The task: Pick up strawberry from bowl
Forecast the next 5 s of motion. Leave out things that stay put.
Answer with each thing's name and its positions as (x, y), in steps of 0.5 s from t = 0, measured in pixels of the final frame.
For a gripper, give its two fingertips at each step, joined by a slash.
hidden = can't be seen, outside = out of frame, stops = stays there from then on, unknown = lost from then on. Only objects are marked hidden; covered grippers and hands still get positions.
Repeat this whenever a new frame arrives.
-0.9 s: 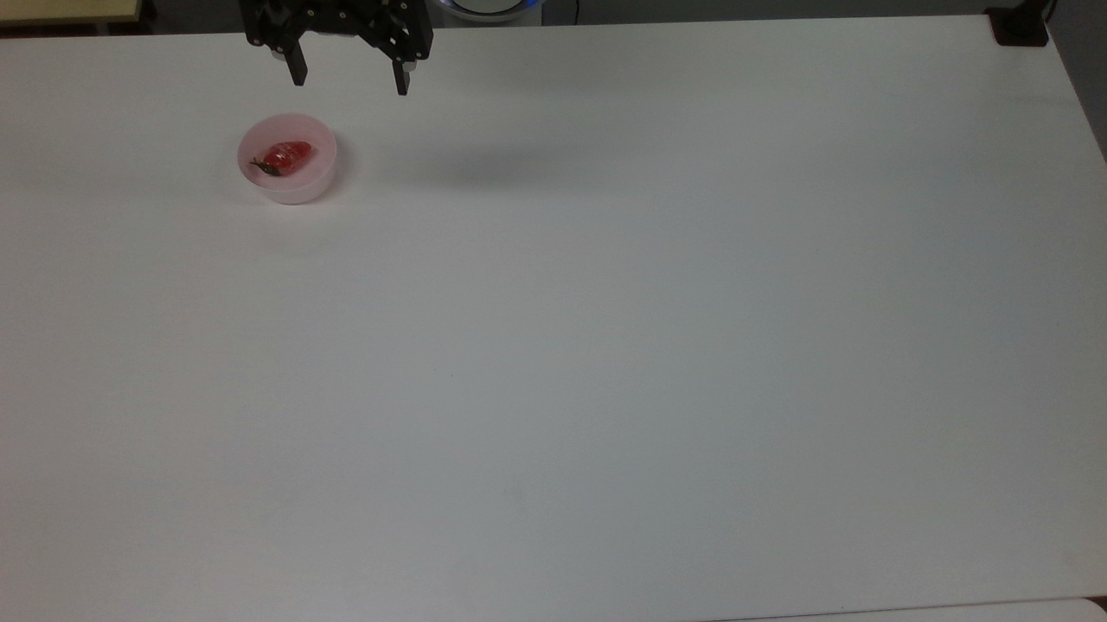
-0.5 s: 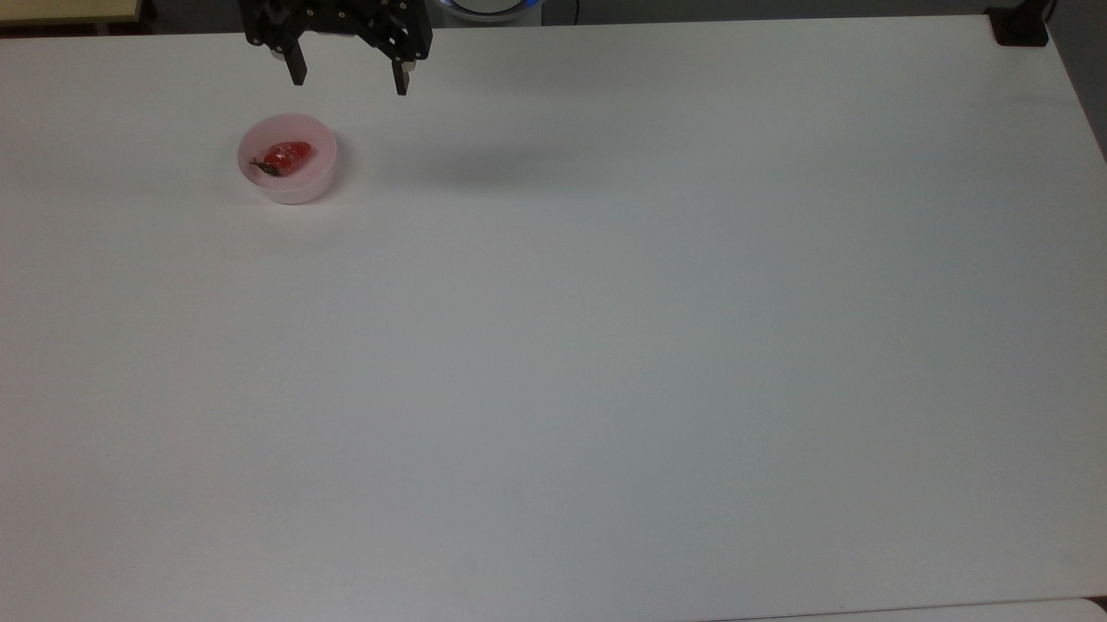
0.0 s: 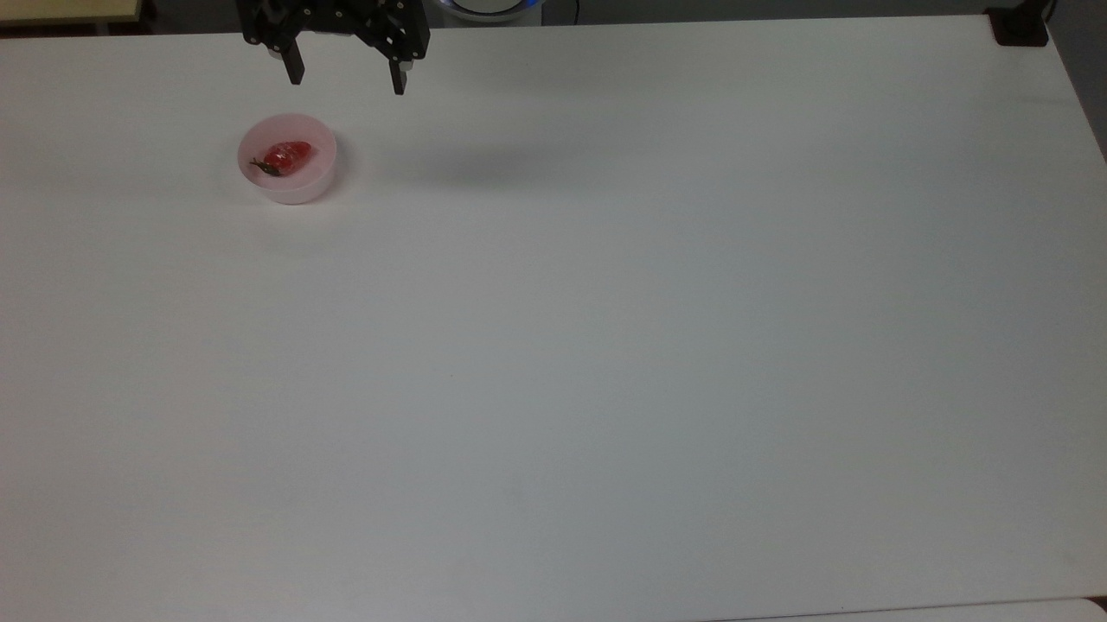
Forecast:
red strawberry: (284, 159) (284, 159) (284, 159) (284, 159) (284, 159) (284, 159) (284, 159) (285, 161) (276, 149) (184, 93) (126, 99)
black robot gripper: (296, 83)/(398, 93) (281, 67)/(385, 61) (215, 54)/(308, 51) (214, 89)/(285, 92) (230, 128)/(292, 136) (245, 152)/(303, 162) (259, 160)/(314, 169) (269, 157)/(312, 167) (264, 142)/(298, 152) (169, 88)/(205, 95) (111, 97)/(145, 102)

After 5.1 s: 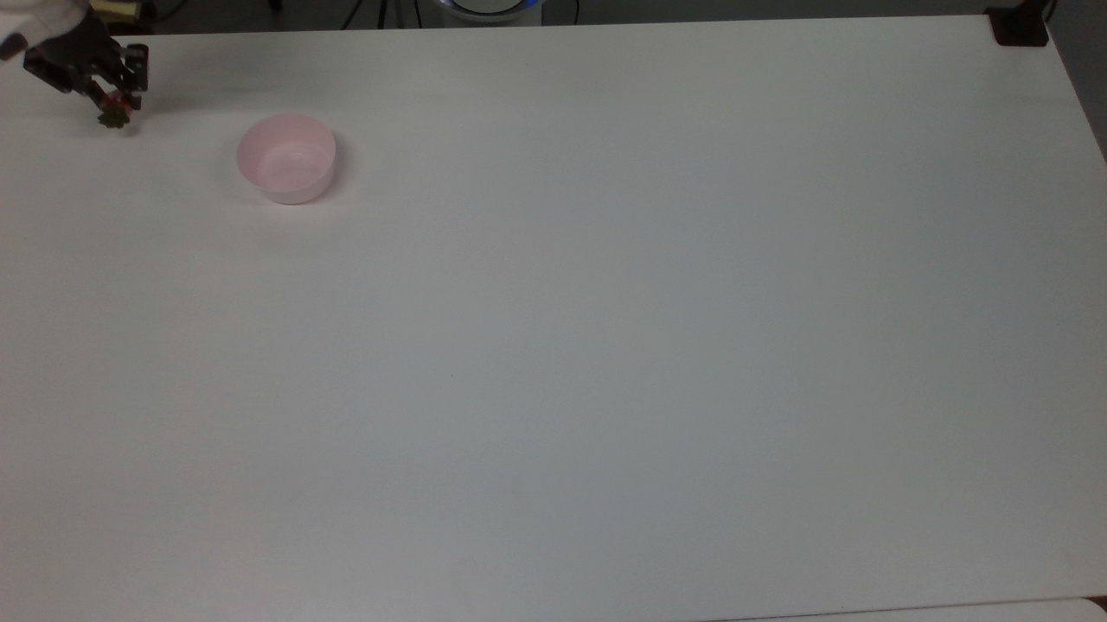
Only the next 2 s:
black robot gripper: (104, 105)/(137, 111) (102, 119)/(150, 119) outside outside (327, 104)/(427, 109)

